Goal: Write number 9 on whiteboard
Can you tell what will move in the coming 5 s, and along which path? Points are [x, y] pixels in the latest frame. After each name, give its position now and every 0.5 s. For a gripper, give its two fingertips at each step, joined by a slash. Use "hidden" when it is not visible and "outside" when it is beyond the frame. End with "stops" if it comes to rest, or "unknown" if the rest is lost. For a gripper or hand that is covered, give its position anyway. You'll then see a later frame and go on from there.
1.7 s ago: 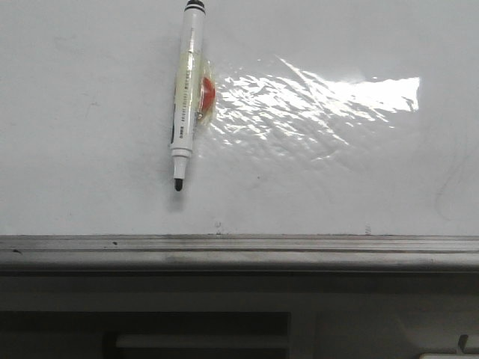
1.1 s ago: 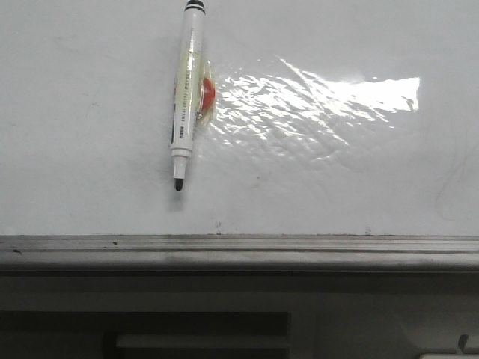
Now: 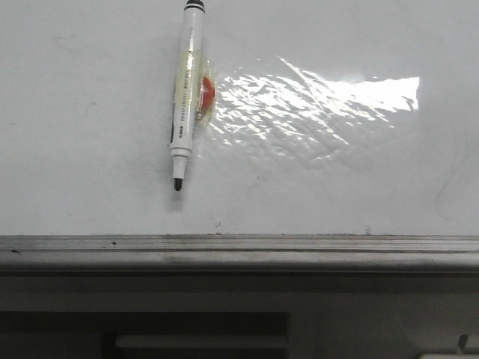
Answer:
white marker with taped red magnet: [189, 94] [189, 94] [189, 94] [189, 94] [189, 94] [235, 128] [293, 171] [311, 141] [327, 124] [335, 126] hidden
left gripper: outside outside outside [204, 82]/[142, 100] [229, 118]/[170, 130] [234, 199]/[194, 183] [234, 292]/[217, 241] [249, 279]/[230, 213] [260, 278]/[239, 198] [262, 288]/[239, 202] outside
right gripper: outside outside outside outside outside outside outside outside [347, 105]/[344, 55] [299, 101]/[337, 75] outside

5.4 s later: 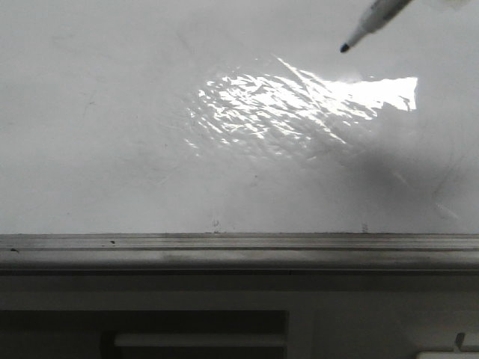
white marker with taped red magnet: [382, 13] [325, 7] [351, 10] [377, 13] [372, 13] [360, 16] [372, 15] [391, 13] [390, 25] [390, 37] [389, 49]

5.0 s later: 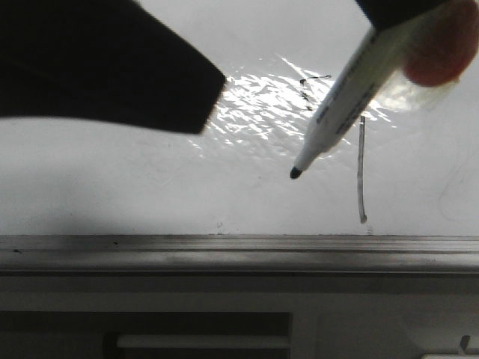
white marker with taped red magnet: [389, 49] [377, 95] [373, 94] [364, 115] [333, 126] [240, 58] [210, 56] [216, 65] [220, 99] stops
left gripper: [210, 116]/[213, 81] [313, 254]/[279, 157] [329, 244]/[292, 165] [317, 278]/[280, 189] [285, 284]/[251, 217] [244, 145]/[213, 134] [225, 124]/[186, 129] [235, 115]/[196, 120] [243, 82]/[178, 96] [241, 41]/[144, 66] outside
right gripper: [374, 19]/[400, 7] [365, 48]/[399, 33] [356, 51]/[391, 33] [344, 69]/[385, 45] outside outside outside outside outside outside outside

